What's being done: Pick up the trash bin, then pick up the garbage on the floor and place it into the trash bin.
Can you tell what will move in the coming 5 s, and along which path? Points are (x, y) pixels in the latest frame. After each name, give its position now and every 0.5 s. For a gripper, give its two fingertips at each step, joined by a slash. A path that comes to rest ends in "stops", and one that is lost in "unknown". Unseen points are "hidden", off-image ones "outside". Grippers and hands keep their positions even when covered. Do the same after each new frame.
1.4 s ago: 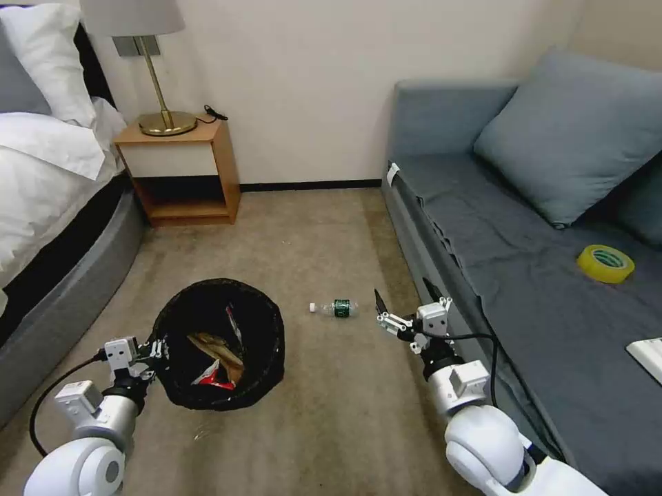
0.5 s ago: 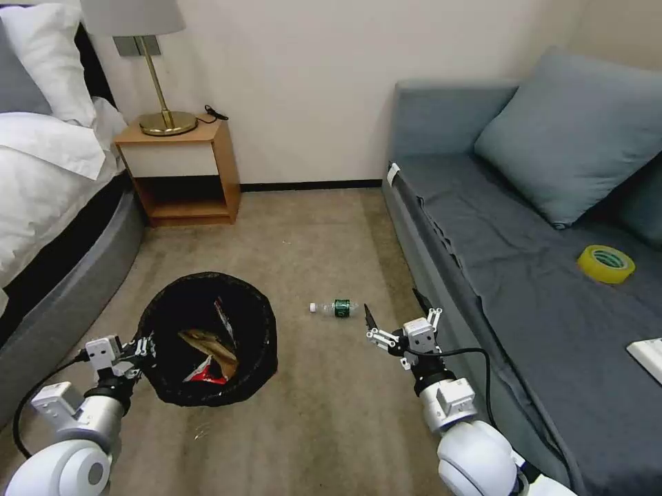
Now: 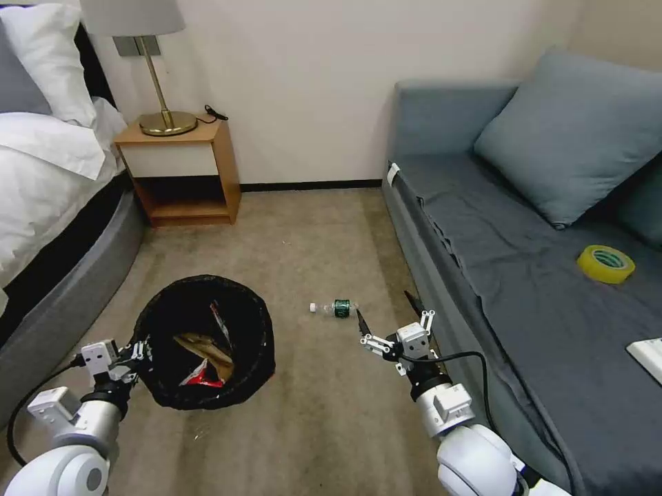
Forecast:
trash bin with black liner: (204, 342) (200, 341) (196, 340) (194, 340) (194, 341) (194, 343) (197, 344) (187, 342) (183, 340) (173, 341) (169, 342)
clear plastic bottle with green label: (335, 308) (336, 309) (336, 311) (336, 325) (338, 350) (340, 376) stops
robot's left gripper: (148, 330)/(150, 329) (144, 328)/(146, 328) (140, 328)/(142, 328) (137, 329)/(139, 328) (135, 330)/(137, 329) (136, 331)/(138, 331) (145, 331)/(147, 331) (129, 331)/(131, 331) (125, 330)/(127, 330) (115, 334)/(117, 333) (111, 336)/(113, 335)
robot's right gripper: (407, 294)/(359, 313) (401, 300)/(355, 319) (401, 300)/(355, 320) (401, 301)/(354, 321) (399, 301)/(353, 321) (387, 312)/(345, 334) (350, 318)/(319, 345) (337, 347)/(322, 381) (345, 356)/(341, 390) (333, 359)/(329, 392) (339, 364)/(335, 395)

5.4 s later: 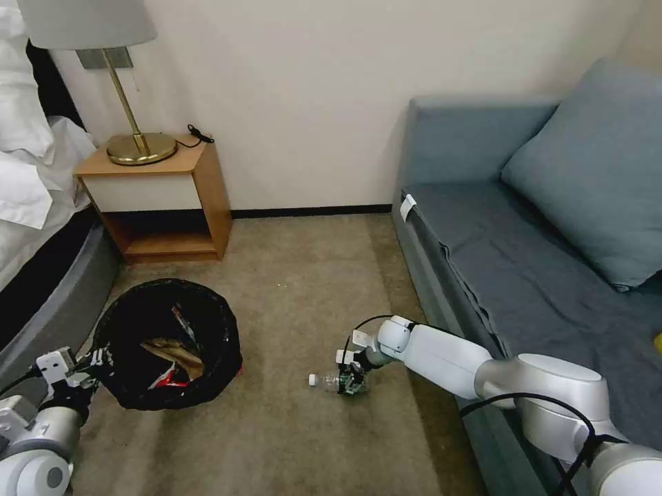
trash bin with black liner: (167, 344) (169, 345) (175, 344) (188, 344) (200, 344) (206, 344) (204, 346) (206, 347) (210, 349) (218, 360) (225, 370)
clear plastic bottle with green label: (340, 381) (337, 381) (334, 364) (290, 304) (246, 244) (200, 289) (189, 327) (195, 348) (201, 365) (205, 374) (209, 382)
robot's left gripper: (109, 337)/(111, 337) (110, 338)/(112, 337) (119, 336)/(121, 335) (131, 334)/(133, 333) (146, 334)/(148, 334) (153, 333)/(155, 332) (151, 336)/(153, 336) (152, 335)/(154, 334) (161, 346)/(163, 345) (166, 363)/(167, 362) (177, 370)/(178, 369)
robot's right gripper: (343, 368)/(341, 392) (340, 378)/(339, 386) (337, 360)/(336, 366) (345, 302)/(342, 307) (271, 237)/(265, 242) (199, 290)/(192, 297) (200, 336)/(192, 345) (215, 328)/(192, 358) (240, 294)/(205, 331) (337, 267)/(295, 285) (397, 288)/(350, 297)

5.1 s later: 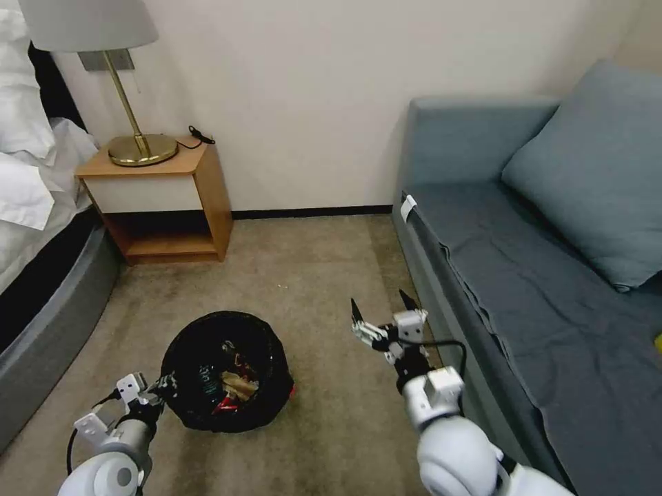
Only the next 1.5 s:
robot's left gripper: (177, 372)/(178, 371) (178, 376)/(185, 372) (148, 342)/(185, 333) (160, 316)/(216, 313)
robot's right gripper: (402, 294)/(354, 303) (417, 308)/(366, 317) (425, 300)/(374, 308) (450, 307)/(394, 314)

